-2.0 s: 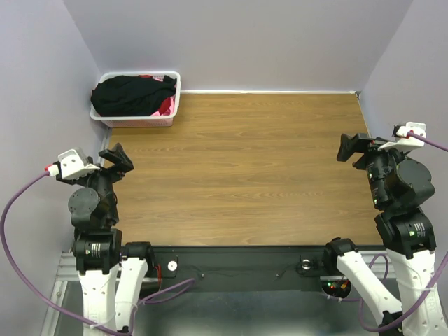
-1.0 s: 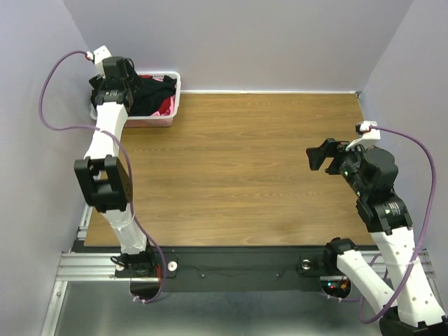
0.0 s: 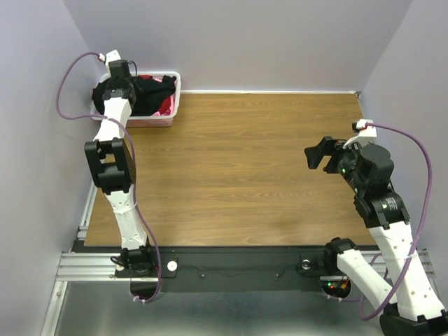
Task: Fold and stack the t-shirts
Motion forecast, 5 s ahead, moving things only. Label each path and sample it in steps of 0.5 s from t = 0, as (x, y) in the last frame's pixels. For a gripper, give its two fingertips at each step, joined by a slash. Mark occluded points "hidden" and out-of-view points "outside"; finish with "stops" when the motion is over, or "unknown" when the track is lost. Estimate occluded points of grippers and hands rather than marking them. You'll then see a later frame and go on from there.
black t-shirt: (131, 94) (148, 66) (228, 115) (261, 162) (238, 177) (232, 178) (232, 178) (233, 176) (242, 166) (250, 156) (250, 157)
left gripper: (123, 88)/(127, 88) (161, 25)/(165, 26) (227, 32)/(230, 35) (243, 56)/(248, 60) (224, 99)/(238, 102) (240, 157)/(259, 162) (251, 200)/(263, 204) (248, 189)/(253, 191) (226, 132)/(239, 137) (204, 76)/(225, 83) (227, 138)/(243, 143)
right gripper: (310, 168)/(326, 171) (310, 168)/(326, 171) (315, 170)/(330, 173) (313, 169)/(328, 173) (298, 169)/(315, 173) (285, 181)/(303, 185) (287, 191)/(298, 195) (292, 193)/(296, 195) (297, 194)/(304, 198) (303, 195)/(312, 200) (294, 182)/(307, 188)

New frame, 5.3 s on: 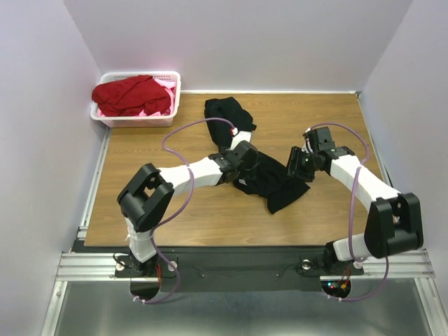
black t-shirt: (251, 158) (251, 158) (244, 158) (234, 160) (223, 160) (219, 159) (218, 160) (226, 157) (242, 153) (251, 151) (251, 151)
left gripper: (242, 176)/(253, 178) (245, 175)/(248, 176) (221, 171)/(225, 172) (200, 145)/(203, 147) (181, 114)/(196, 120) (193, 142)/(211, 146) (213, 183)/(227, 181) (213, 184)/(221, 183) (202, 177)/(209, 178) (194, 167)/(207, 169) (199, 176)/(215, 178)
right gripper: (288, 174)/(304, 181) (283, 172)/(298, 178) (288, 169)/(294, 173) (286, 185)/(290, 188) (263, 195)/(274, 196) (253, 174)/(266, 174) (255, 150)/(263, 152) (269, 145)/(273, 148) (305, 141)/(308, 144) (321, 138)/(329, 145) (287, 161)/(302, 165)

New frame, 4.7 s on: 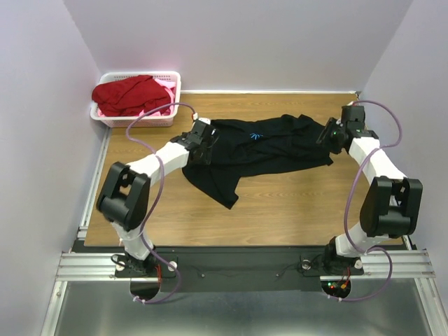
left gripper: (194, 162)/(209, 165) (202, 186)/(218, 188) (203, 188)/(219, 189) (199, 189)/(216, 191) (184, 183)/(205, 187) (173, 192)/(199, 193) (175, 208)/(197, 207) (184, 205)/(193, 205) (185, 205)/(189, 205) (177, 182)/(180, 183) (176, 172)/(178, 174)
right gripper: (317, 142)/(330, 152) (268, 174)/(283, 174) (242, 177)/(256, 176) (246, 177)/(257, 176) (250, 173)/(263, 172) (273, 161)/(288, 164) (286, 165)/(303, 169) (292, 163)/(309, 167) (314, 163)/(332, 172) (318, 161)/(331, 173) (316, 167)/(323, 177)

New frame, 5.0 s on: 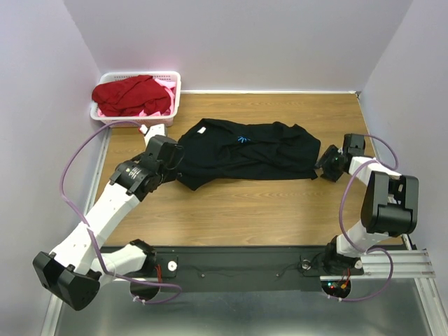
black t-shirt: (245, 151) (245, 151) (242, 139) (244, 154) (243, 155) (242, 155) (242, 155) (241, 152) (232, 138) (231, 86) (221, 110)
left gripper: (176, 172)/(178, 174) (176, 171)/(179, 173) (164, 135)/(165, 139) (158, 159)/(160, 162) (158, 163)/(159, 166) (157, 166)/(159, 170) (157, 169)/(159, 173) (157, 161)/(159, 164) (152, 107)/(154, 110) (88, 36)/(93, 38) (14, 38)/(23, 40)
right gripper: (316, 167)/(323, 177) (313, 174)/(316, 177) (334, 124)/(337, 127) (300, 172)/(313, 175) (296, 179)/(309, 183) (292, 186)/(305, 191) (289, 186)/(299, 192) (293, 175)/(298, 178) (319, 124)/(322, 126) (393, 32)/(396, 35) (432, 39)/(439, 41)

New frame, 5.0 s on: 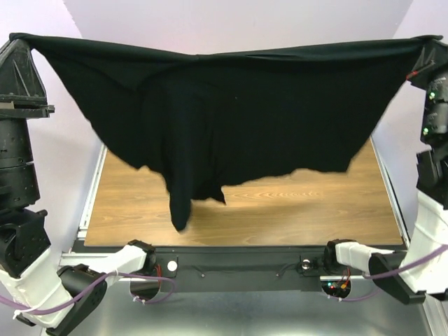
black t-shirt: (221, 110) (237, 122) (241, 80) (252, 84) (245, 140) (242, 148) (240, 155) (235, 162) stops
left gripper: (14, 39)/(22, 40) (75, 14)/(82, 15) (128, 2)/(133, 3) (137, 57)/(141, 59) (170, 177)/(172, 181) (168, 181)/(170, 185) (167, 186)/(169, 189) (116, 191)/(149, 187) (124, 170)/(156, 173) (170, 161)/(188, 162) (176, 171)/(192, 169)
right gripper: (433, 39)/(439, 41) (404, 31)/(409, 33) (390, 16)/(395, 18) (380, 70)/(384, 73) (332, 169)/(334, 174) (325, 183)/(328, 188) (319, 197)/(322, 202) (331, 191)/(361, 191) (327, 176)/(343, 172) (320, 143)/(334, 149) (317, 141)/(327, 147)

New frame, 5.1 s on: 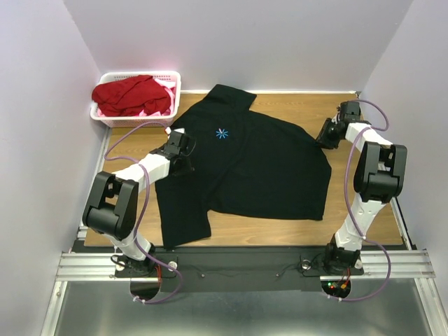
black t-shirt: (234, 165) (234, 165) (232, 165) (232, 165) (232, 165) (233, 165) (236, 166) (242, 168) (243, 167) (248, 162) (253, 158)
left gripper: (175, 174)/(192, 171) (175, 178)/(193, 175) (175, 178)/(193, 175) (175, 178)/(193, 175) (175, 178)/(193, 175) (175, 178)/(193, 175) (175, 178)/(193, 175) (176, 176)/(194, 173) (176, 171)/(197, 167) (179, 170)/(201, 165) (181, 162)/(205, 156)
right gripper: (316, 142)/(326, 148) (305, 144)/(310, 147) (281, 158)/(297, 160) (314, 141)/(329, 146) (309, 148)/(321, 153) (313, 151)/(318, 154) (323, 142)/(327, 145) (334, 136)/(342, 141) (322, 145)/(339, 156) (324, 133)/(341, 142) (326, 128)/(343, 138)

